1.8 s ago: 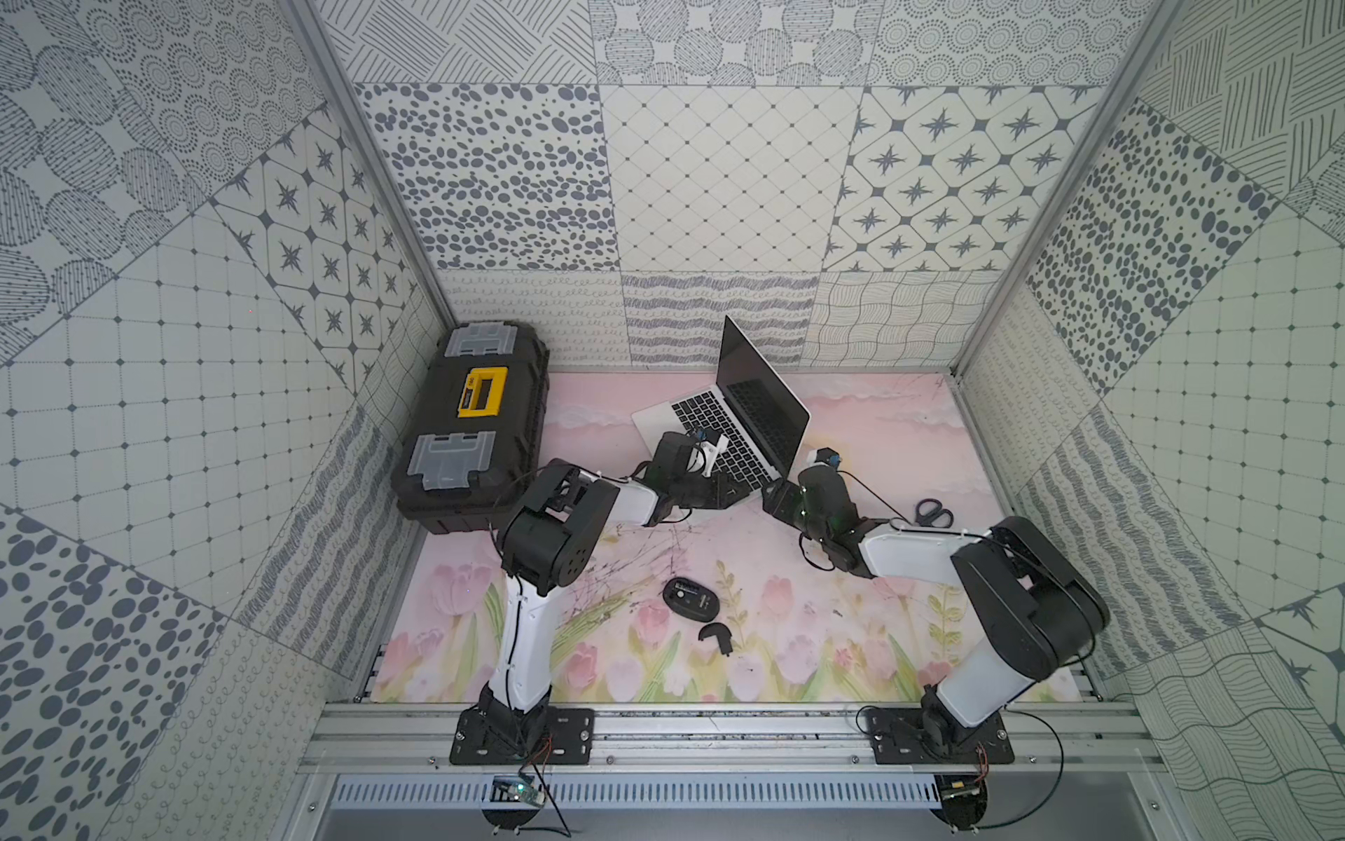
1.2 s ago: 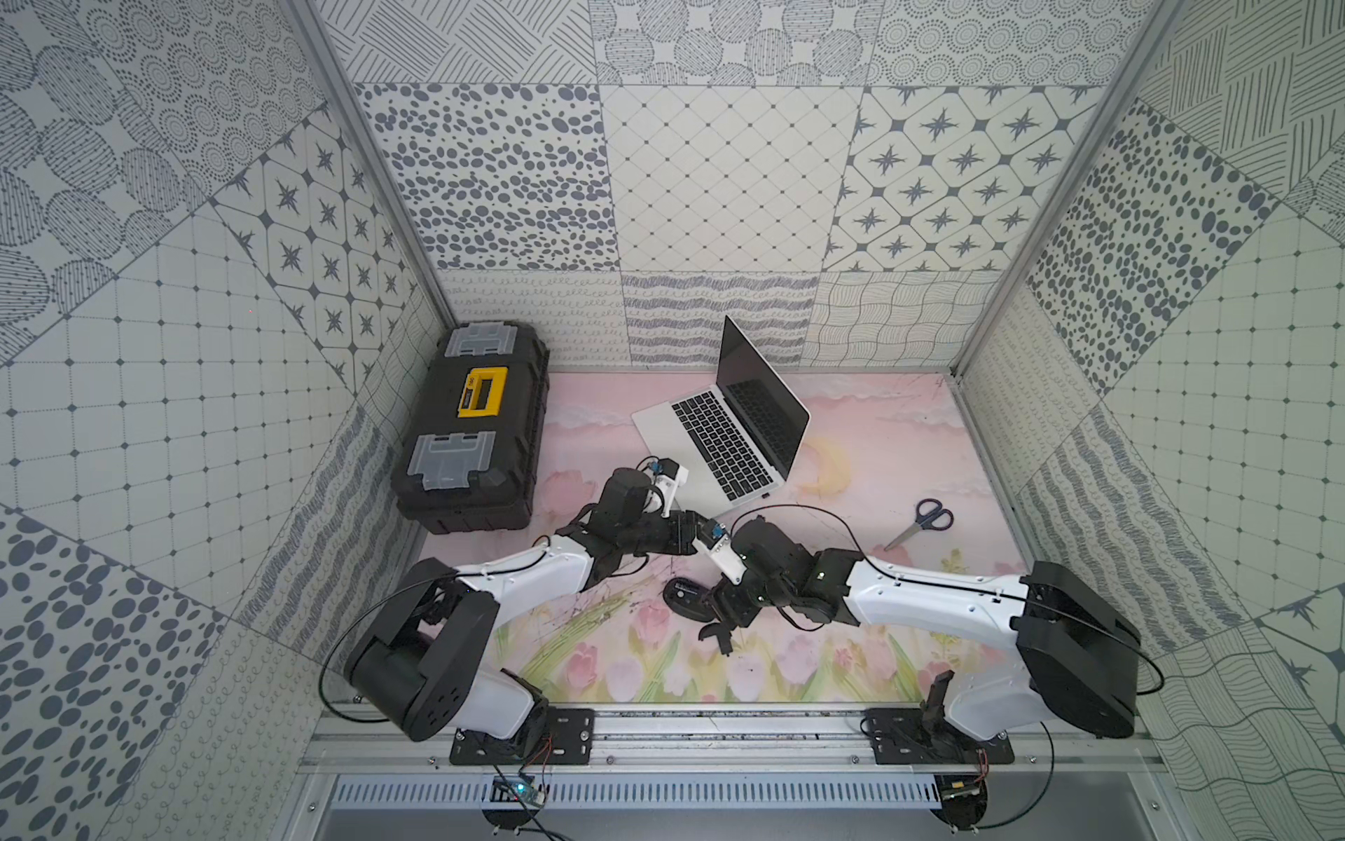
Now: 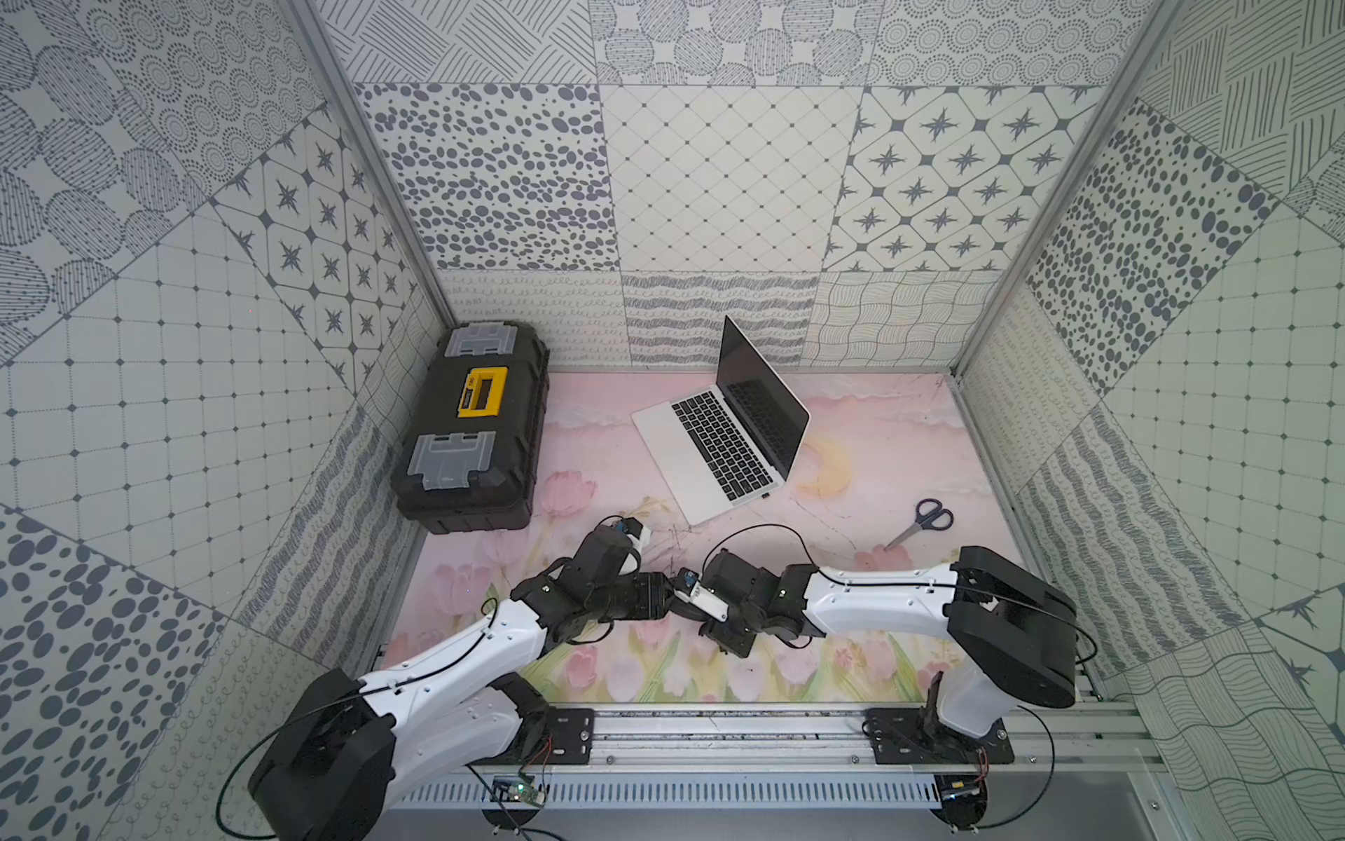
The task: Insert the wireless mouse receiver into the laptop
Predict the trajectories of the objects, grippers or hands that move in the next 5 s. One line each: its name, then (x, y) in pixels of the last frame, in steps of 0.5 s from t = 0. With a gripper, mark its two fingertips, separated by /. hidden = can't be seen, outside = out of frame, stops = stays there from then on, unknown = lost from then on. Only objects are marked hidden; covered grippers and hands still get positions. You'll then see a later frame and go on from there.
black mouse battery cover: (717, 635) hidden hidden hidden (712, 647) (719, 632) (734, 603) (744, 596) (749, 596) (757, 593) (763, 596)
robot's left gripper: (653, 594)/(678, 593) (668, 622)/(687, 622) (700, 666)/(714, 664) (722, 670)/(729, 668) (722, 661)/(724, 661) (725, 656)/(726, 656) (728, 618)/(728, 618) (734, 612)/(734, 612) (727, 617)/(733, 615) (680, 621)/(705, 612) (663, 614)/(699, 607)
robot's right gripper: (709, 638)/(720, 613) (715, 631)/(725, 621) (718, 637)/(732, 631) (726, 640)/(740, 635) (727, 641)/(742, 636) (732, 605)/(772, 599) (743, 577)/(767, 574) (738, 589)/(744, 588) (742, 589)/(742, 589) (754, 584)/(755, 584) (759, 586)/(760, 586)

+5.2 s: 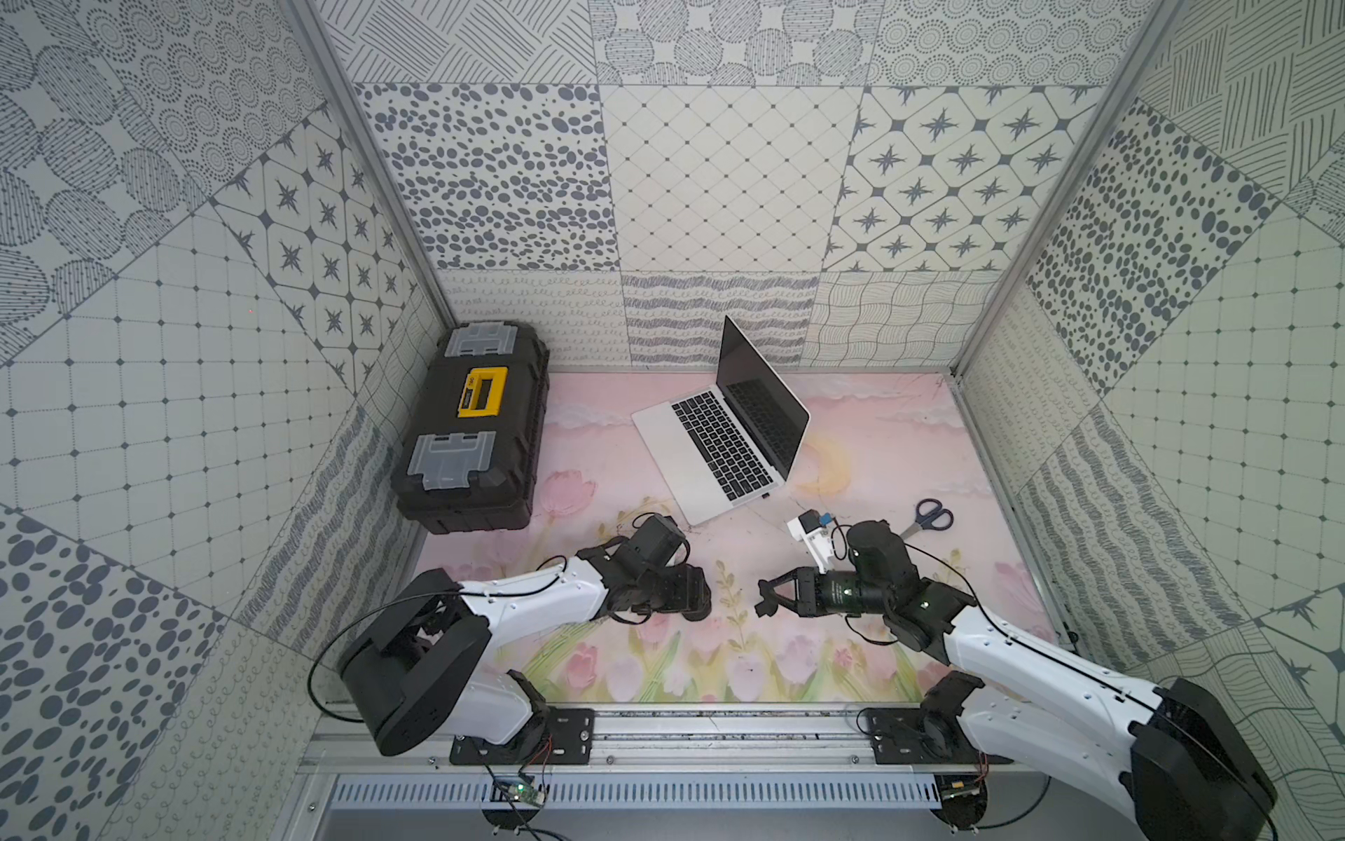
black wireless mouse: (687, 597) hidden hidden hidden (736, 624) (752, 627) stops
robot's left gripper: (672, 598)/(708, 595) (678, 582)/(717, 591) (667, 587)/(700, 601) (697, 596)/(723, 618) (731, 604)/(750, 633) (744, 613)/(760, 646) stops
robot's right gripper: (761, 591)/(763, 591) (763, 591)/(764, 591) (764, 592)/(765, 592) (762, 595)/(763, 595) (763, 596)/(765, 596) (763, 591)/(765, 592) (768, 599)/(770, 600) (771, 604)/(773, 605) (772, 609)/(779, 612) (777, 608)/(797, 613) (767, 622)/(795, 627)

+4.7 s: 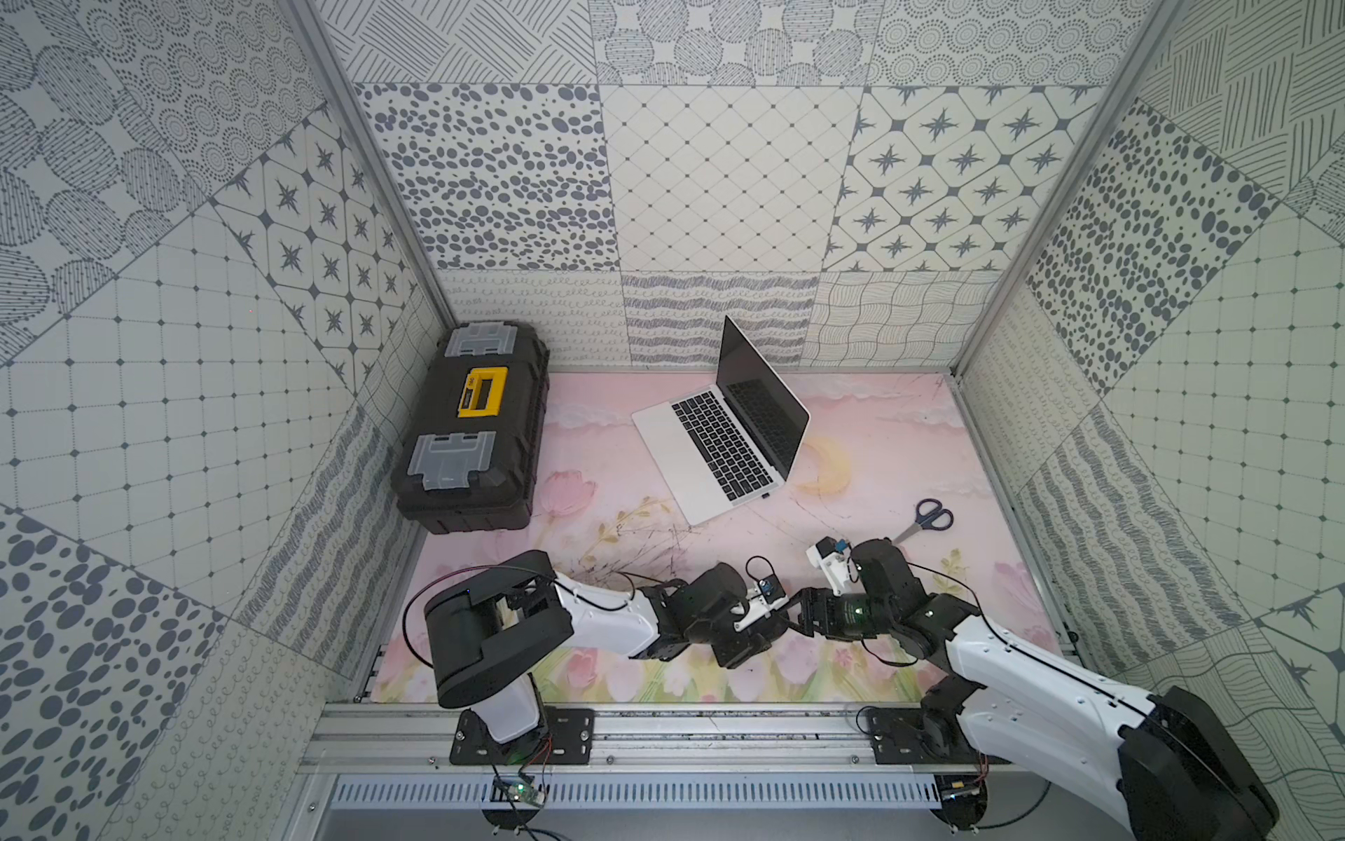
black wireless mouse: (761, 629) (762, 629) (764, 628) (765, 626) (765, 625) (765, 624) (766, 620) (768, 610) stops
robot's left gripper: (751, 617)/(766, 649) (752, 617)/(767, 649) (752, 616)/(768, 648) (752, 616)/(768, 647) (752, 616)/(769, 647) (752, 617)/(769, 648) (744, 619)/(764, 647) (758, 613)/(776, 630) (768, 605)/(783, 619) (751, 602)/(776, 621) (685, 566)/(723, 584)
robot's right gripper: (773, 616)/(798, 621) (766, 617)/(792, 622) (771, 614)/(789, 618) (770, 614)/(796, 620) (785, 601)/(795, 602) (779, 606)/(782, 606) (775, 592)/(804, 593) (750, 584)/(762, 579) (754, 586)/(756, 581) (761, 584)/(770, 580) (757, 589)/(785, 579)

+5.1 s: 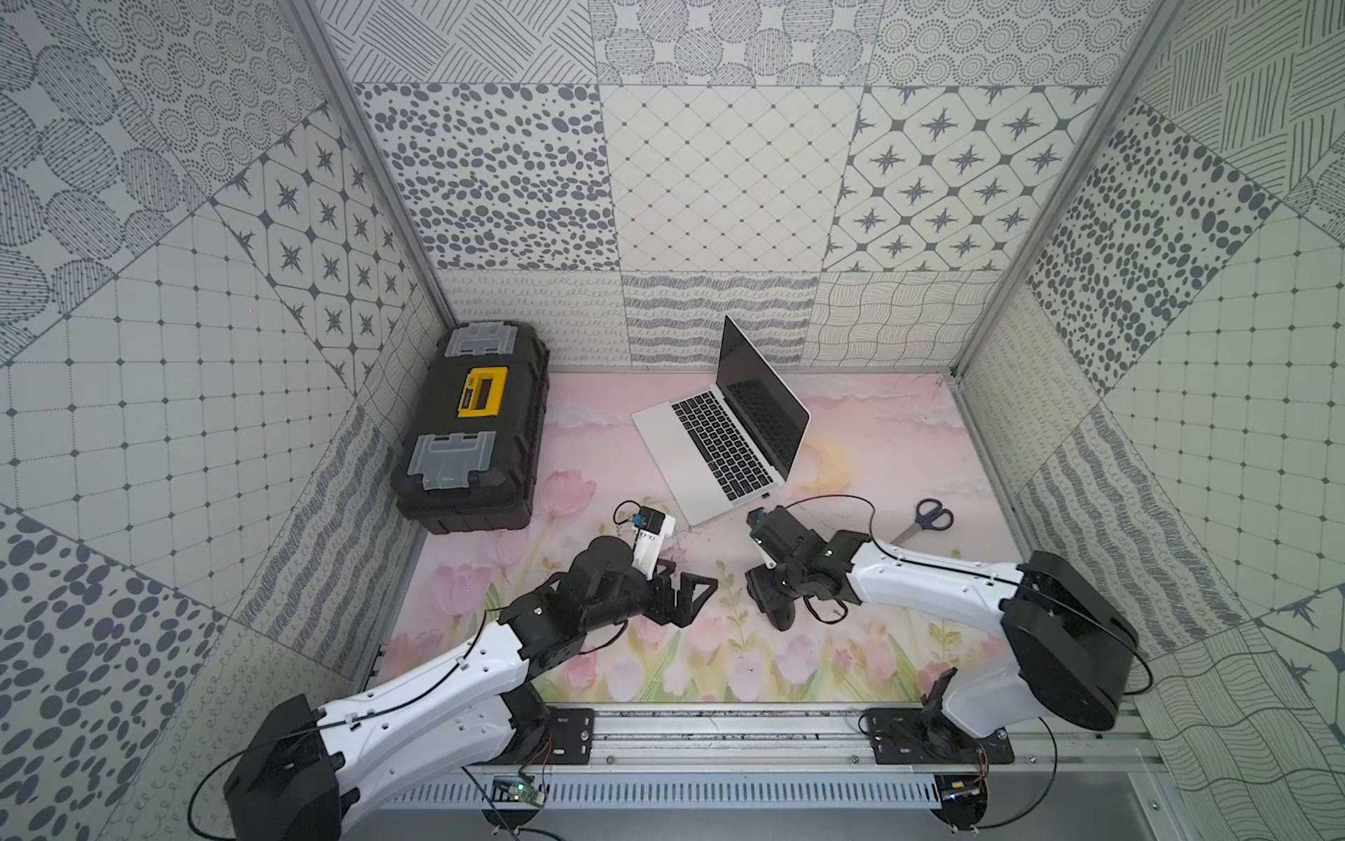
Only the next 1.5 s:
robot's left gripper: (675, 565)/(715, 581) (639, 548)/(685, 560) (545, 528)/(597, 521) (555, 502)/(602, 502)
robot's right gripper: (750, 590)/(778, 577) (728, 594)/(769, 565) (859, 496)/(910, 504) (866, 490)/(913, 496)

